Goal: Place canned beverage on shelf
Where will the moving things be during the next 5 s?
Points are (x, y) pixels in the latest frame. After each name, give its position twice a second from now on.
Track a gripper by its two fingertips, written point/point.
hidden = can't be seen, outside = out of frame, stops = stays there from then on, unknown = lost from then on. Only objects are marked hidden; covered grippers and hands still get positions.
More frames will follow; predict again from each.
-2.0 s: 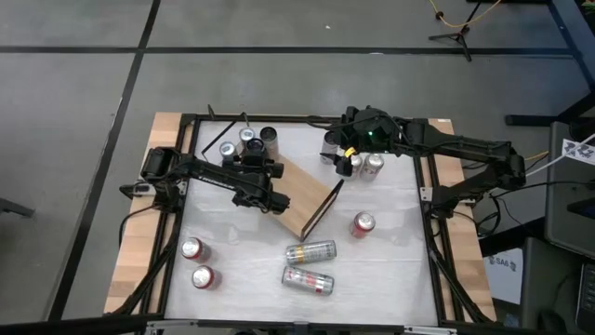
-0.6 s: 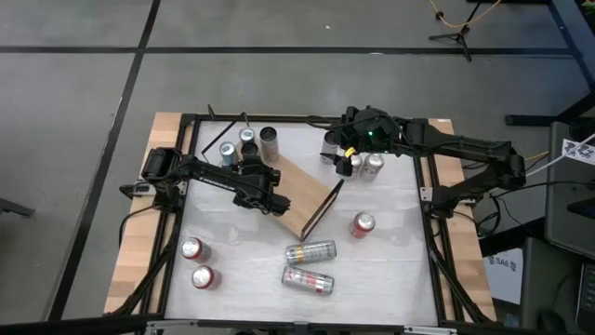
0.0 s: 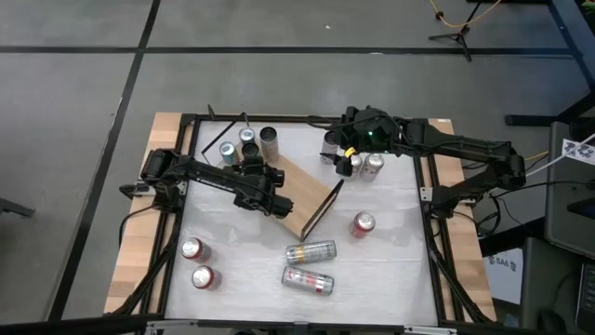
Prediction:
robot's left gripper: (244, 161)/(264, 163) (258, 152)/(276, 163) (264, 149)/(279, 165) (268, 158)/(279, 177) (262, 153)/(272, 172) (264, 171)/(274, 191) (270, 184)/(278, 205) (273, 189)/(281, 210) stops
robot's right gripper: (321, 152)/(326, 129) (321, 152)/(326, 129) (321, 153)/(326, 129) (326, 156)/(330, 133) (348, 154)/(352, 129) (356, 182)/(351, 158) (358, 207)/(349, 183) (346, 167)/(348, 142) (333, 140)/(335, 120) (329, 147)/(330, 128) (329, 150)/(330, 132)

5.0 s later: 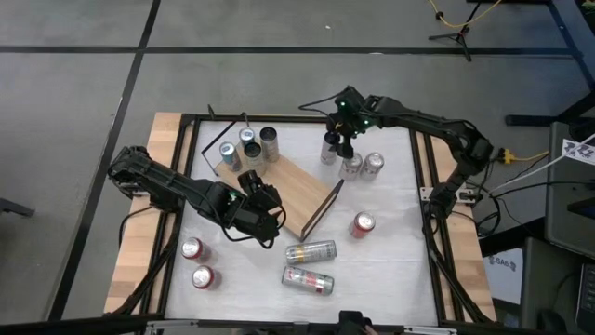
slim silver can with black top: (330, 147) (330, 147) (330, 147) (318, 145) (302, 148) (291, 156) (288, 158) (288, 159) (288, 159) (285, 159) (278, 159)
robot's left gripper: (273, 188)/(281, 210) (273, 188)/(282, 210) (273, 188)/(281, 210) (266, 183)/(274, 204) (252, 172)/(261, 193) (250, 167)/(259, 189) stops
robot's right gripper: (329, 150)/(330, 132) (331, 149)/(332, 131) (330, 147)/(331, 134) (320, 146)/(320, 132) (306, 154)/(305, 139) (293, 159)/(292, 144) stops

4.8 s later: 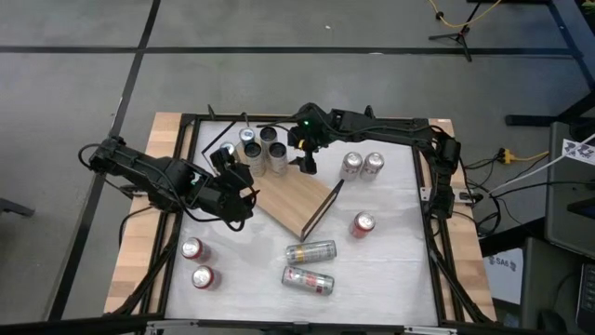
slim silver can with pink and green print: (308, 280) (308, 280) (308, 280) (308, 280) (308, 280) (308, 281) (308, 282) (307, 283) (304, 285) (299, 277) (293, 267)
robot's left gripper: (250, 167)/(259, 189) (256, 169)/(265, 192) (281, 202)/(287, 225) (298, 249)/(300, 272) (296, 267)/(297, 290) (295, 267)/(296, 289) (293, 268)/(293, 289) (293, 271)/(293, 288) (288, 273)/(288, 290) (281, 264)/(281, 282) (272, 252)/(273, 270)
robot's right gripper: (289, 163)/(289, 145) (301, 159)/(301, 140) (333, 156)/(332, 136) (351, 159)/(349, 138) stops

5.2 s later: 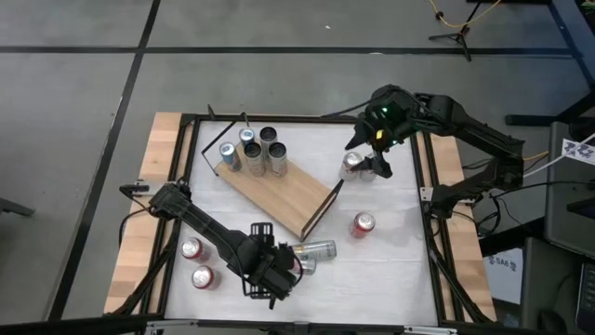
slim silver can with pink and green print: (288, 264) (295, 252) (297, 238) (302, 219) (305, 207) (309, 202) (315, 201) stops
robot's left gripper: (270, 249)/(270, 267) (274, 246)/(274, 264) (275, 226)/(276, 245) (281, 205)/(281, 224) (284, 193)/(284, 211) (292, 184)/(292, 202) (300, 181)/(298, 199) (301, 180)/(299, 198) (301, 179)/(299, 200) (301, 187)/(298, 208) (301, 185)/(297, 208)
robot's right gripper: (350, 171)/(346, 151) (340, 181)/(333, 165) (334, 184)/(326, 169) (329, 178)/(323, 169) (333, 181)/(326, 174) (328, 200)/(325, 188) (327, 216)/(324, 202) (327, 219)/(325, 206) stops

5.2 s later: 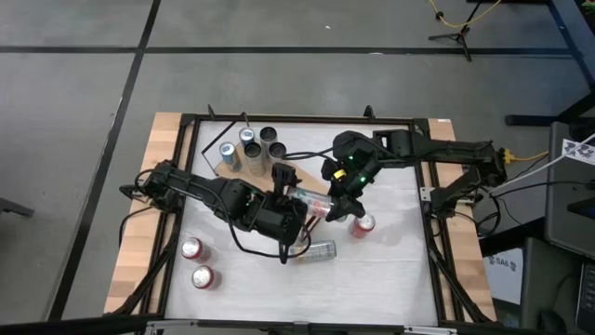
slim silver can with pink and green print: (314, 203) (311, 181) (307, 165) (303, 156) (299, 154) (295, 154) (292, 149) (290, 144) (289, 141) (288, 138) (287, 134)
robot's left gripper: (301, 179)/(298, 204) (287, 175)/(286, 200) (261, 159)/(271, 188) (237, 159)/(254, 185) (253, 187)/(270, 205) (301, 188)/(308, 212) (286, 164)/(296, 187) (275, 147)/(287, 171) (276, 135)/(287, 162) (278, 127)/(286, 155) (286, 119)/(296, 145)
robot's right gripper: (326, 219)/(324, 207) (322, 199)/(321, 188) (320, 183)/(320, 172) (316, 167)/(315, 156) (313, 167)/(308, 154) (313, 171)/(305, 159) (311, 169)/(303, 156) (304, 161)/(297, 146) (302, 158)/(295, 142) (300, 154)/(293, 137) (297, 150)/(292, 133)

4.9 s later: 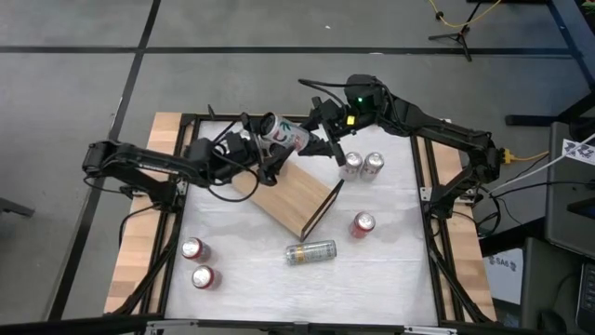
slim silver can with pink and green print: (287, 134) (285, 135) (283, 136) (284, 139) (281, 146) (264, 165) (265, 176) (263, 180) stops
robot's left gripper: (285, 120)/(294, 146) (287, 119)/(297, 144) (287, 119)/(296, 142) (289, 123)/(296, 140) (287, 129)/(294, 145) (274, 156)/(283, 170) (268, 169)/(278, 180) (265, 172)/(275, 182) (266, 171)/(276, 182) stops
robot's right gripper: (298, 151)/(292, 134) (296, 150)/(291, 133) (293, 151)/(288, 134) (294, 154)/(288, 134) (308, 152)/(301, 130) (334, 138)/(328, 114) stops

